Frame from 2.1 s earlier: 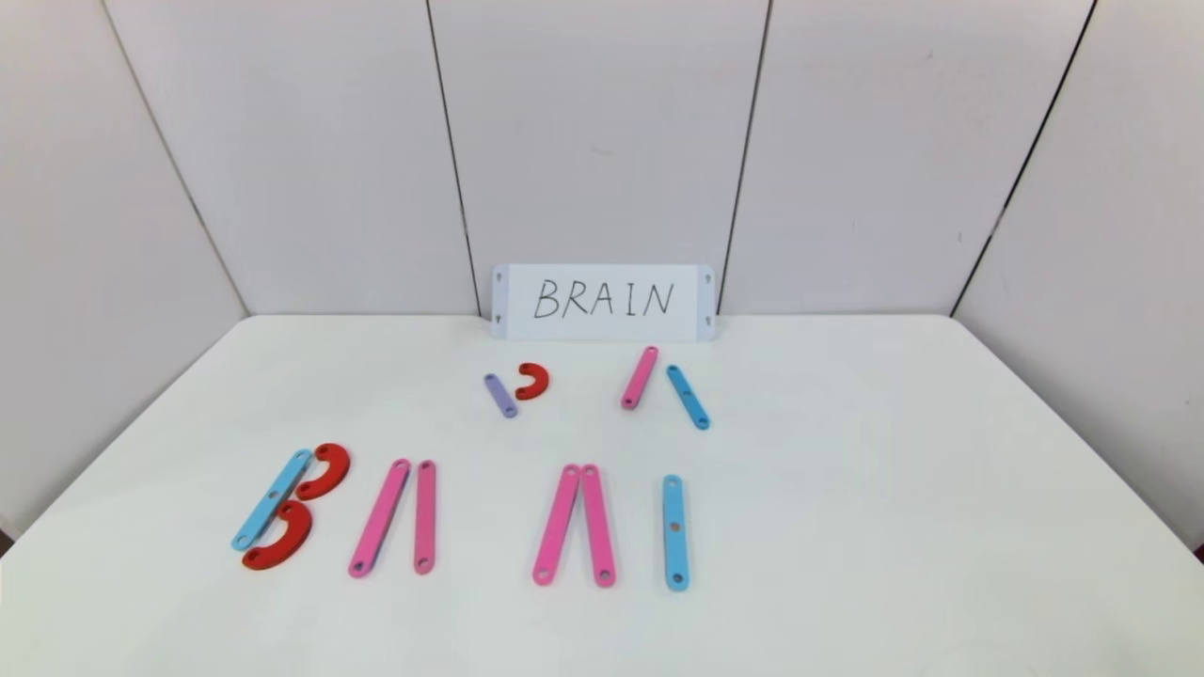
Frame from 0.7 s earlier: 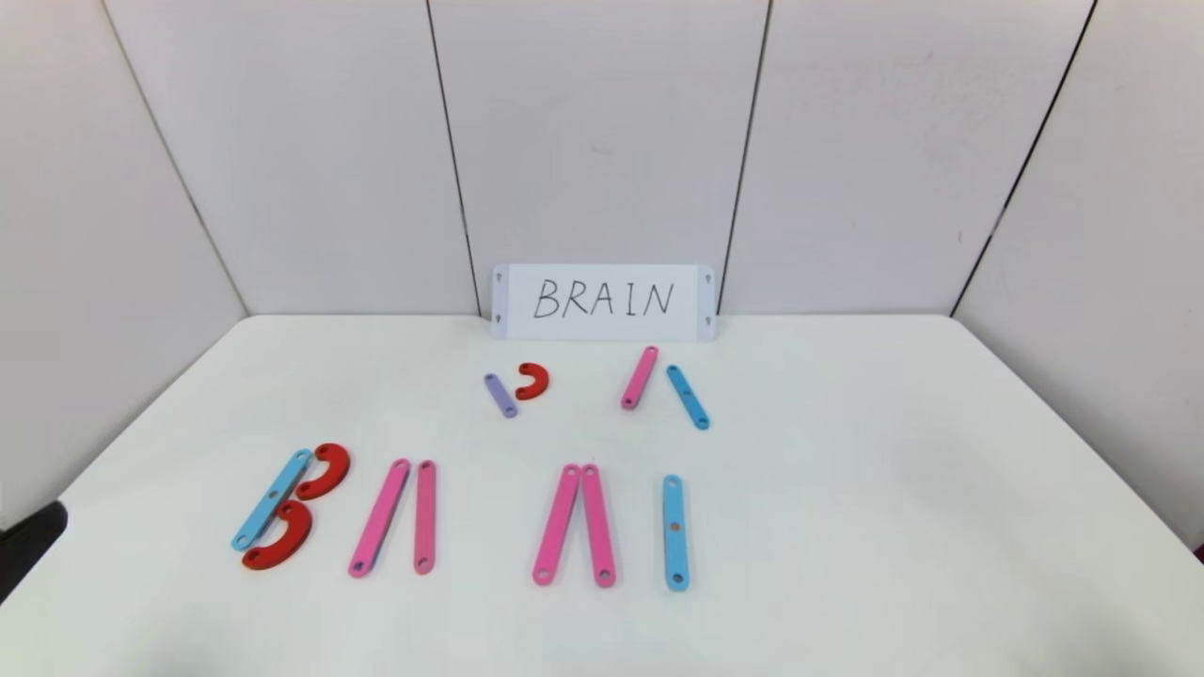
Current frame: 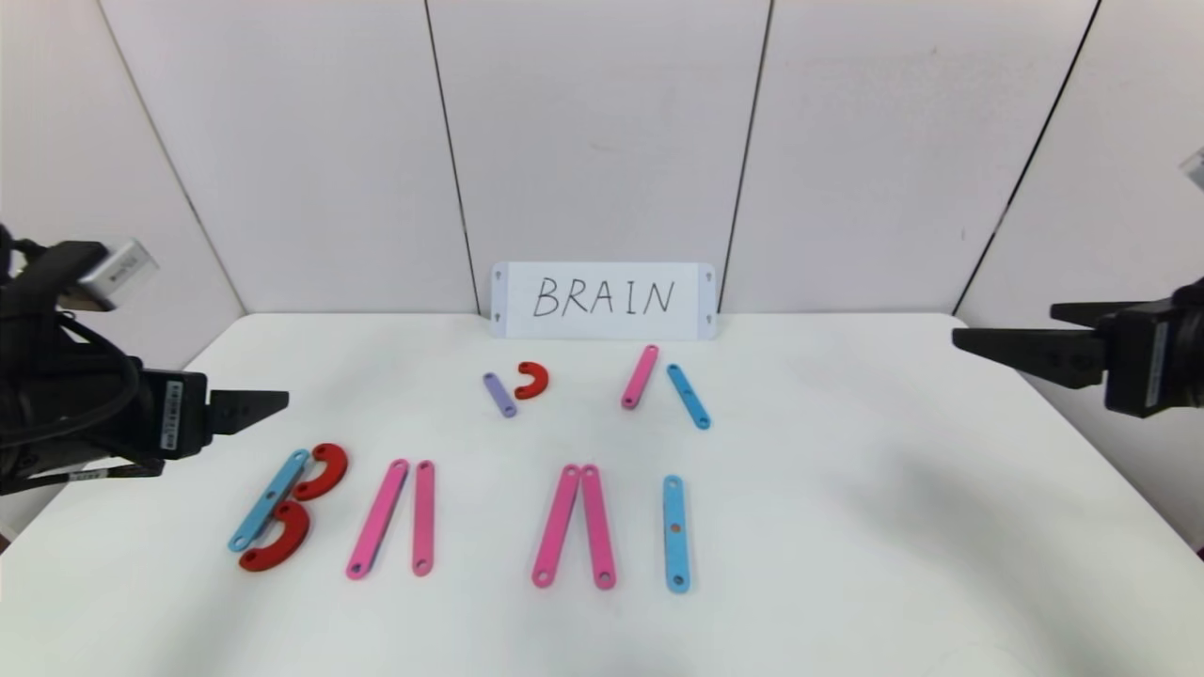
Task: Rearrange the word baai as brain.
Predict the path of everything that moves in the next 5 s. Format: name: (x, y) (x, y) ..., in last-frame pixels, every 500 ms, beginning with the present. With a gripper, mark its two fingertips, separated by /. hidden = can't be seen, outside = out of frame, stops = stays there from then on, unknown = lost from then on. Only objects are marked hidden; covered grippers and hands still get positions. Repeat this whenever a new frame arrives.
thick pink bar: (378, 517) (378, 517) (378, 517) (378, 517) (378, 517) (378, 517) (376, 511) (371, 499) (366, 487) (358, 408) (363, 365)
robot's left gripper: (172, 392)/(278, 399) (236, 435)/(323, 456) (273, 476)/(353, 500) (296, 500)/(374, 525) (313, 501)/(395, 520) (318, 510)/(399, 528) (346, 513)/(382, 520) (358, 518)/(371, 520) (359, 495)/(372, 497) (350, 400)/(362, 400) (360, 362)/(371, 362)
robot's right gripper: (968, 331)/(1059, 314) (866, 357)/(941, 342) (837, 386)/(910, 370) (835, 385)/(907, 369) (834, 389)/(906, 373) (835, 390)/(907, 374) (836, 391)/(908, 375) (835, 395)/(907, 378) stops

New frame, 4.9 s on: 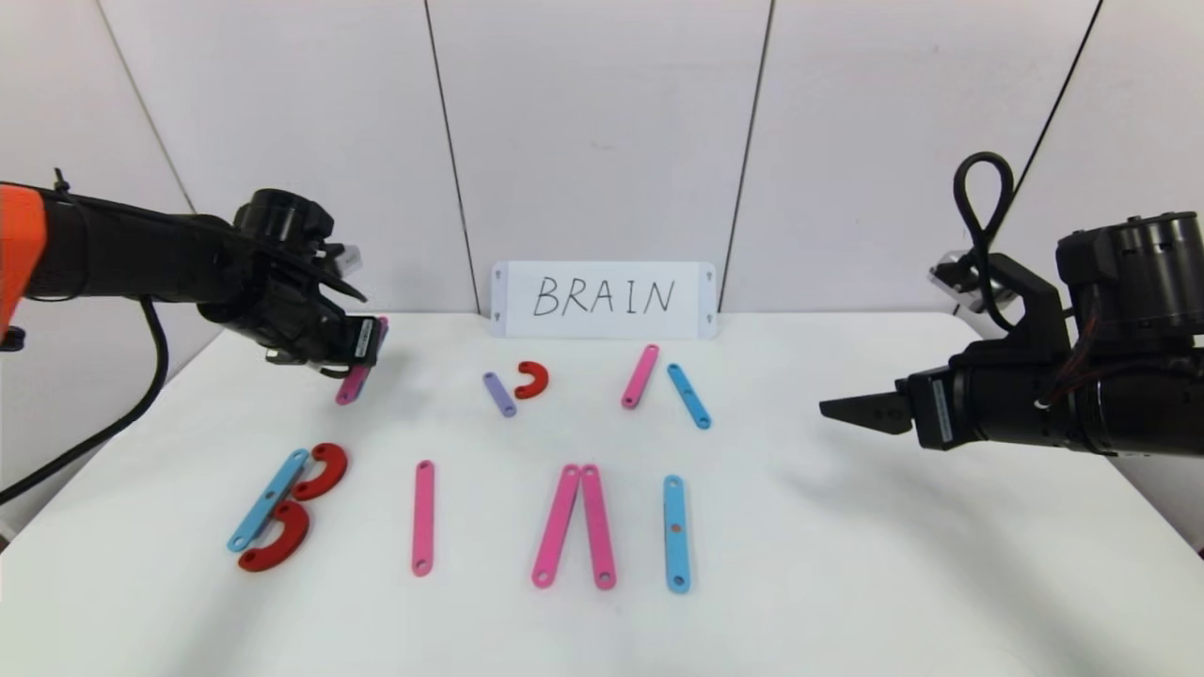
robot's left gripper: (358, 361)/(369, 361) (357, 381)/(367, 383) (364, 373)/(373, 376) (368, 377)/(377, 380) (368, 378)/(379, 382) (351, 373)/(398, 389) (347, 371)/(404, 388) (340, 357)/(406, 358) (324, 409)/(410, 395) (338, 458)/(432, 448) (356, 495)/(449, 484)

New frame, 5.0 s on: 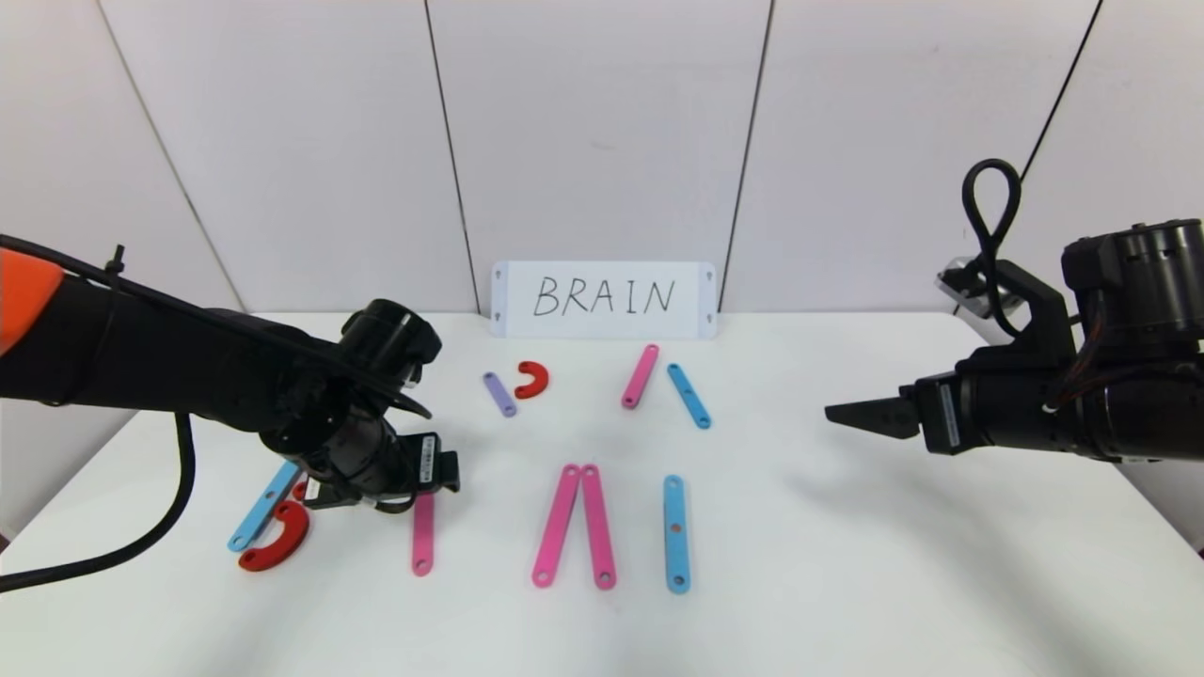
thin pink bar: (423, 515) (423, 515) (422, 516) (416, 517) (427, 453) (471, 372) (532, 373) (572, 377) (587, 386) (595, 395) (600, 399)
robot's left gripper: (356, 495)/(449, 484) (365, 510)/(453, 500) (397, 512)/(428, 509) (409, 506)/(422, 505) (421, 441)/(433, 440) (463, 354)/(474, 354) (528, 358)/(538, 359) (571, 363)/(580, 364) (589, 376)/(599, 375) (592, 390)/(601, 389) (580, 393)/(618, 389)
robot's right gripper: (840, 408)/(910, 392) (840, 408)/(910, 392) (841, 408)/(911, 392) (841, 410)/(911, 394) (860, 390)/(926, 380) (872, 386)/(932, 379) (870, 393)/(930, 386) stops

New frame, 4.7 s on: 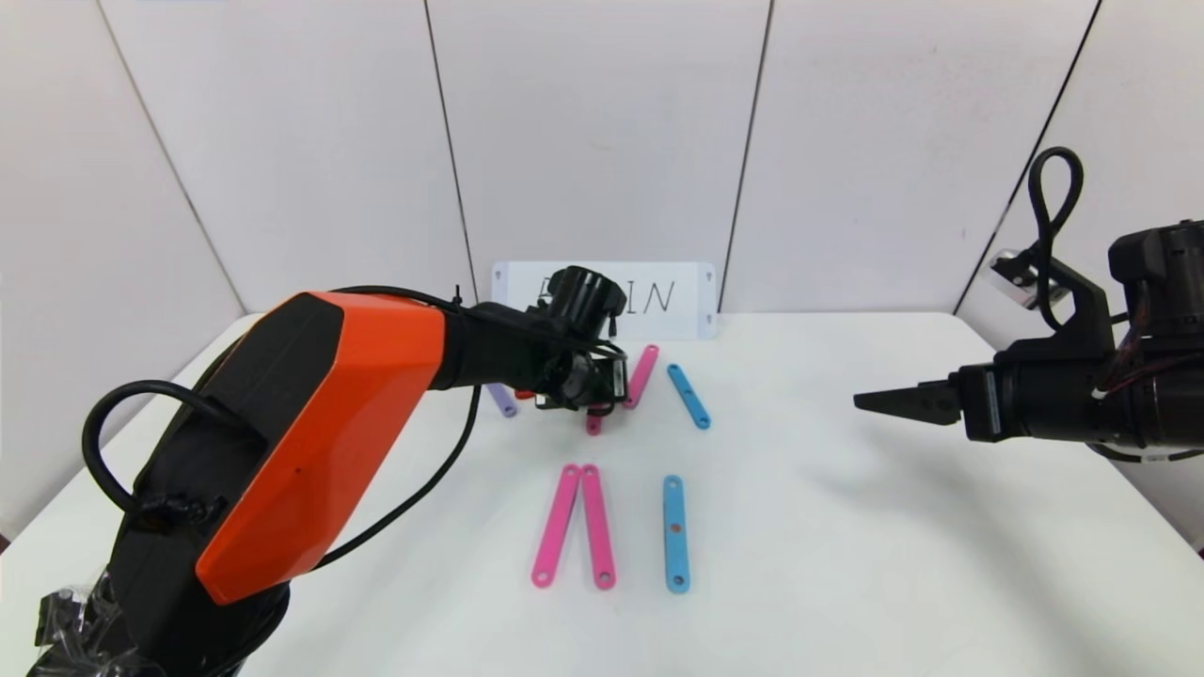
robot's left gripper: (592, 392)/(604, 391) (573, 393)/(626, 388) (566, 387)/(634, 380) (533, 365)/(603, 360) (432, 343)/(503, 337) (351, 344)/(420, 338) (299, 350)/(363, 353) (303, 377)/(362, 382) (320, 372)/(377, 380) (338, 374)/(371, 379) (350, 379)/(359, 381)

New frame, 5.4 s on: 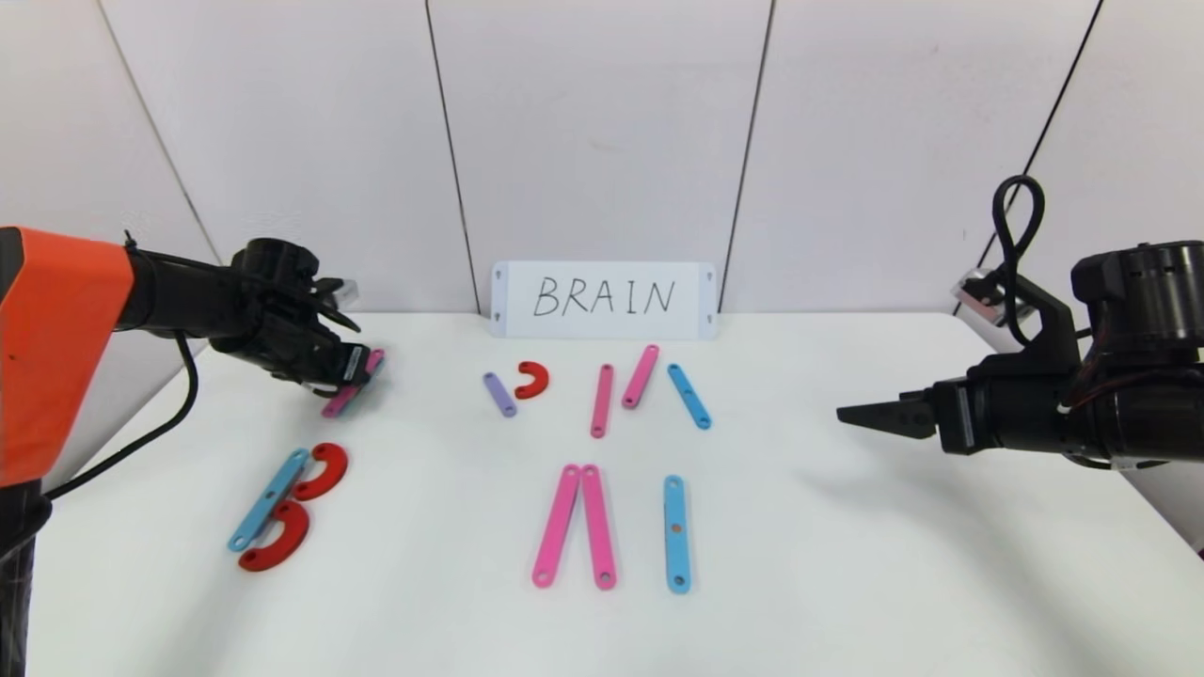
thick pink bar: (354, 384) (359, 391) (374, 460) (384, 490) (387, 504) (389, 516) stops
robot's left gripper: (357, 376)/(366, 377) (358, 389)/(369, 388) (375, 462)/(388, 462) (387, 488)/(400, 488) (389, 501)/(403, 502) (369, 501)/(427, 504) (359, 493)/(445, 495) (376, 431)/(461, 432) (425, 367)/(505, 371) (474, 363)/(547, 368) (498, 366)/(567, 371)

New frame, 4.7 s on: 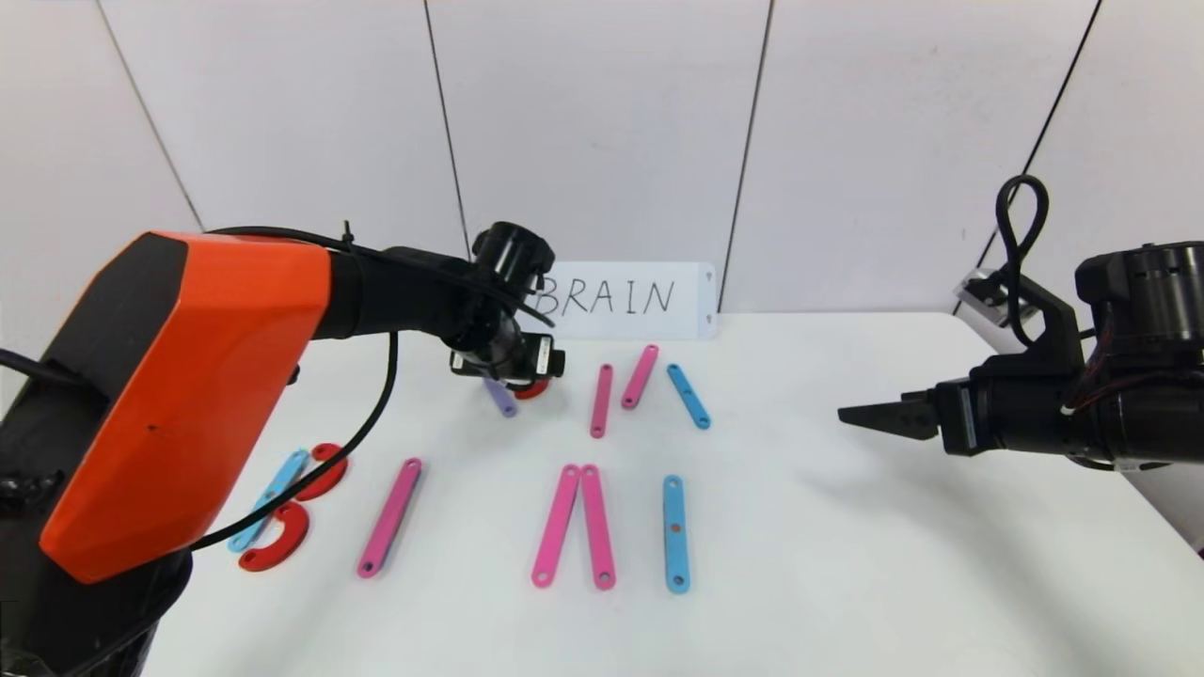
red curved piece: (532, 380) (532, 380) (532, 380) (532, 381) (531, 381) (529, 380) (494, 389) (440, 410) stops
robot's left gripper: (484, 365)/(556, 371) (503, 364)/(571, 369) (510, 371)/(576, 372) (520, 375)/(561, 377) (535, 378)/(545, 379) (534, 374)/(544, 375) (536, 355)/(538, 355) (534, 347)/(535, 347) (527, 353)/(532, 353) (481, 366)/(535, 363) (417, 396)/(495, 375)

